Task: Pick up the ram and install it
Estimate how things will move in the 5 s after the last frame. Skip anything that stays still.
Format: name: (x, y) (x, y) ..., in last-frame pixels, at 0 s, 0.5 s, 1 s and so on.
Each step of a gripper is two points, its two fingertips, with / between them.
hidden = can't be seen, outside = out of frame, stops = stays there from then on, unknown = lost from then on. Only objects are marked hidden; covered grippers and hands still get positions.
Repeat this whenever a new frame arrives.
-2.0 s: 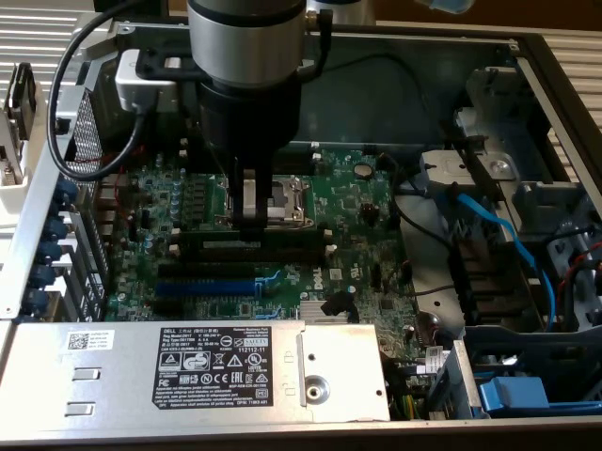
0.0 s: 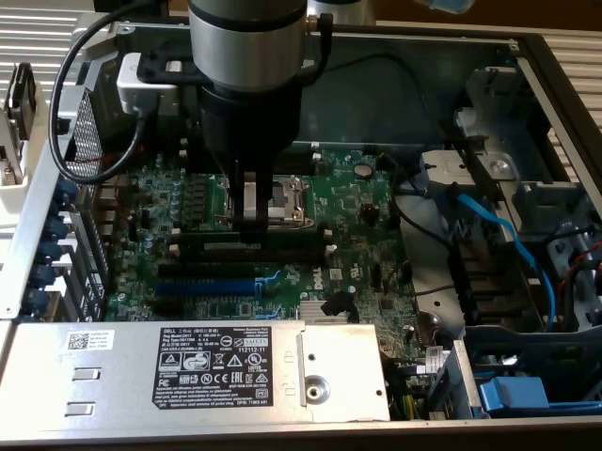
gripper: (253, 238)/(253, 240) (253, 238)/(253, 240) (253, 238)/(253, 240) (253, 235)/(253, 243) (253, 233)/(252, 246) (253, 231)/(252, 244) (253, 226)/(253, 240) (253, 225)/(253, 238) (253, 224)/(253, 238) (253, 224)/(253, 238) (253, 230)/(253, 232)

